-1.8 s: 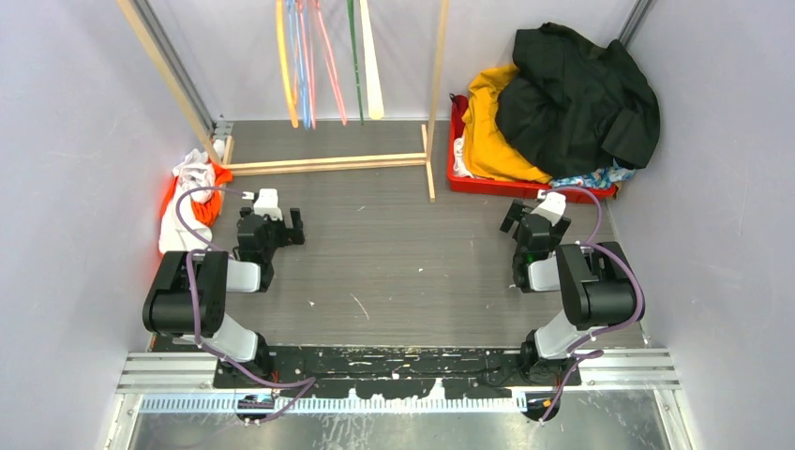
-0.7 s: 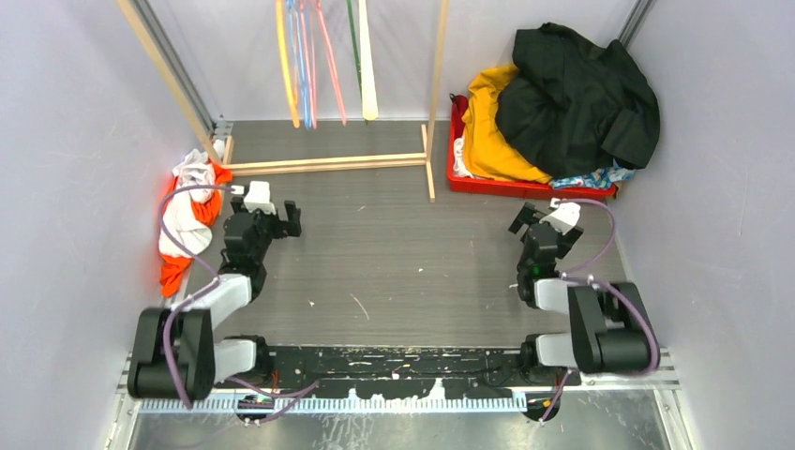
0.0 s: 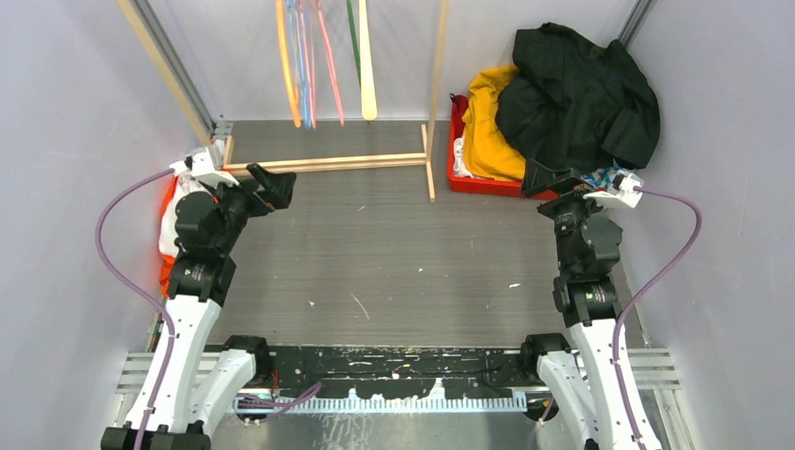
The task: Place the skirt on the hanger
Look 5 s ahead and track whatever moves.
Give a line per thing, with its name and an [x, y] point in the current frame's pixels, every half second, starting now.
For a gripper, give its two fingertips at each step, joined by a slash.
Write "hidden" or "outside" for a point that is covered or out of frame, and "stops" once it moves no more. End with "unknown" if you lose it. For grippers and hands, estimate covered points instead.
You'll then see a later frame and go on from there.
black pleated skirt: [578, 102] [578, 102] [578, 102] [576, 103] [500, 197] [439, 276] [425, 295] [425, 293] [420, 271] [404, 266] [388, 285]
robot's left gripper: [260, 179]/[293, 172] [290, 196]/[318, 184] [297, 207]/[322, 192] [302, 210]/[323, 200] [302, 214]/[322, 205] [296, 224]/[317, 216] [334, 242]/[355, 239] [368, 245]/[391, 246] [373, 253]/[374, 254] [345, 220]/[346, 221] [340, 297]/[341, 297]
robot's right gripper: [531, 160]/[559, 177] [542, 101]/[574, 126] [562, 90]/[590, 115] [549, 125]/[550, 126] [485, 135]/[485, 135] [367, 263]/[382, 260] [418, 231]/[448, 234] [442, 267]/[464, 270] [453, 254]/[457, 254] [447, 226]/[451, 227] [436, 289]/[460, 290]

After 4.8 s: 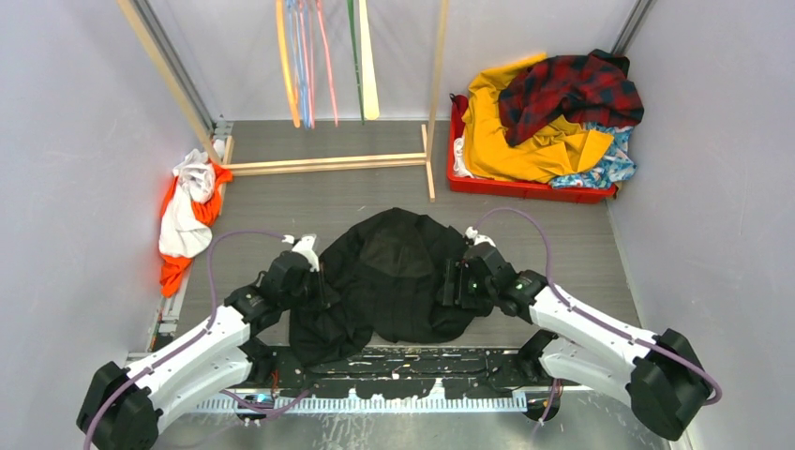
black pleated skirt: [388, 285] [390, 286] [391, 287] [391, 287] [391, 287] [391, 289] [389, 291] [387, 293] [386, 296] [376, 272] [364, 246]
robot's left gripper: [338, 295]/[339, 295] [330, 297]/[349, 295] [345, 268]/[378, 262] [332, 271]/[361, 264] [329, 275]/[359, 267] [345, 276]/[346, 276] [340, 262]/[341, 262] [334, 292]/[335, 292] [334, 290]/[334, 290] [318, 183]/[319, 183] [319, 300]/[320, 300]
robot's right gripper: [437, 297]/[461, 299] [426, 253]/[443, 254] [427, 260]/[443, 261] [433, 270]/[449, 270] [433, 273]/[448, 273] [434, 273]/[450, 273] [433, 273]/[451, 273] [415, 265]/[440, 267] [415, 279]/[415, 279] [422, 173]/[422, 173] [435, 290]/[435, 290]

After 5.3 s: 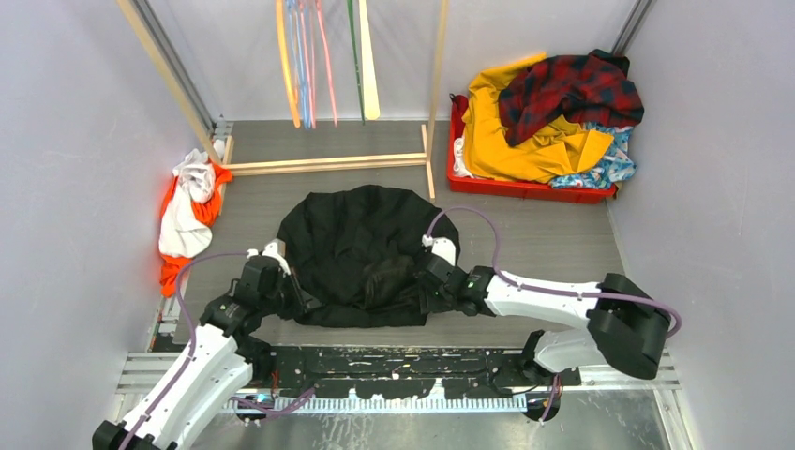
robot's left gripper: [319, 303]/[319, 303] [321, 287]/[323, 286] [322, 290]/[323, 289] [322, 291]/[324, 291] [321, 296]/[322, 295] [319, 301]/[320, 300] [319, 302]/[320, 301] [318, 304]/[320, 303] [318, 304]/[320, 303] [318, 301]/[320, 300] [314, 257]/[316, 256]
robot's right gripper: [422, 303]/[437, 301] [412, 241]/[423, 238] [398, 268]/[407, 264] [391, 297]/[402, 290] [385, 325]/[398, 313] [397, 280]/[414, 270] [384, 294]/[396, 283] [390, 304]/[405, 288] [392, 304]/[407, 288] [394, 293]/[396, 291] [420, 221]/[422, 220]

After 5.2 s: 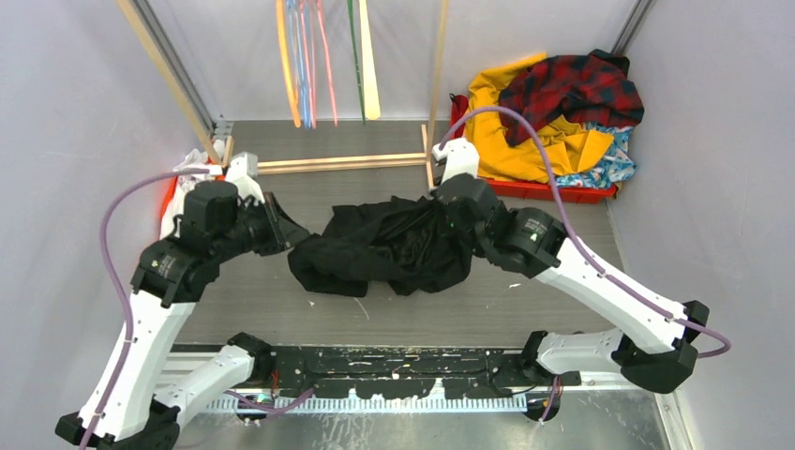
black pleated skirt: [385, 247] [412, 212] [433, 187] [435, 200] [435, 202] [434, 203] [418, 197] [387, 181] [373, 214] [371, 251] [371, 252]
robot's left gripper: [305, 231]/[307, 231] [284, 159]/[286, 159] [319, 206]/[332, 203] [346, 245]/[381, 247] [356, 244]/[391, 245] [369, 254]/[375, 254] [343, 227]/[344, 226] [293, 148]/[294, 148] [314, 263]/[315, 263] [312, 291]/[321, 288] [301, 270]/[333, 260]
robot's right gripper: [439, 204]/[440, 204] [453, 136]/[455, 136] [430, 122]/[431, 122] [426, 134]/[427, 134] [429, 134]/[430, 134] [429, 138]/[430, 138] [431, 141]/[432, 141] [410, 105]/[412, 105] [405, 245]/[406, 244] [420, 294]/[440, 289] [397, 174]/[429, 168]

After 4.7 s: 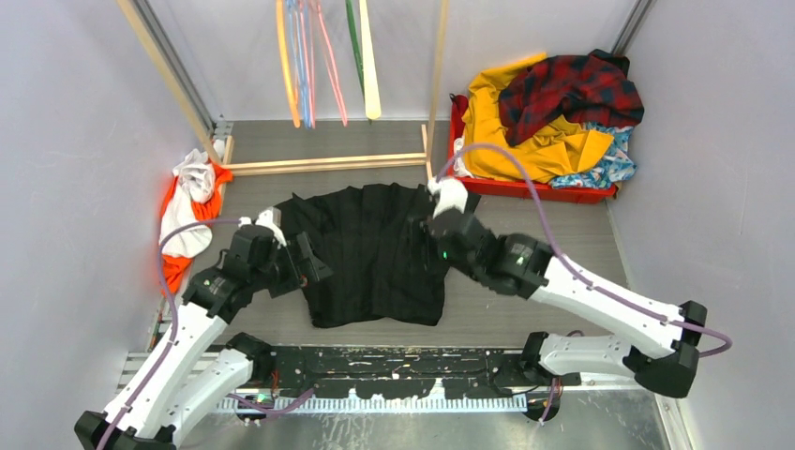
robot's left gripper: [302, 282]/[332, 271] [301, 268]/[334, 259] [300, 257]/[333, 249] [299, 256]/[333, 248] [273, 170]/[311, 160] [277, 155]/[317, 144] [271, 196]/[309, 185] [276, 207]/[313, 197] [278, 211]/[315, 201] stops
robot's right gripper: [406, 250]/[434, 243] [401, 129]/[424, 126] [355, 83]/[365, 80] [331, 81]/[341, 78] [343, 111]/[351, 109] [402, 88]/[412, 85] [357, 66]/[378, 60] [385, 44]/[403, 41] [374, 59]/[395, 55] [360, 59]/[381, 54] [344, 57]/[369, 52]

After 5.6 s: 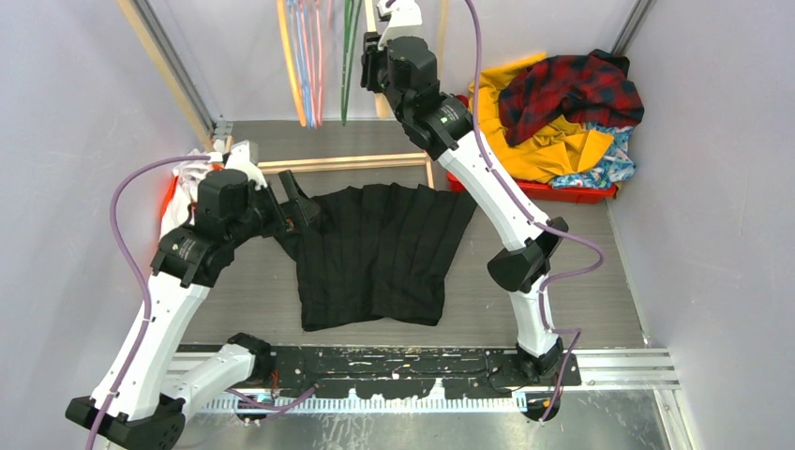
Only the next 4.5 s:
cream hanger: [375, 47] [387, 42] [400, 37] [421, 88] [443, 139] [458, 177] [467, 205] [476, 232] [479, 256] [484, 290]
green hanger: [348, 52] [350, 52] [352, 52] [357, 51] [362, 49] stops
robot's left gripper: [282, 215]/[318, 206] [283, 215]/[319, 206] [284, 215]/[320, 207] [285, 216]/[321, 208] [292, 229]/[327, 222] [330, 294]/[366, 302] [351, 299]/[384, 316] [366, 304]/[373, 307] [383, 269]/[383, 269] [385, 251]/[386, 251]
robot's right gripper: [364, 57]/[379, 56] [382, 49]/[391, 48] [391, 43]/[400, 41] [405, 58]/[413, 57] [436, 141]/[444, 139] [477, 220]/[483, 218] [482, 245]/[489, 243] [488, 254]/[495, 252] [496, 278]/[502, 276] [507, 319]/[512, 316]

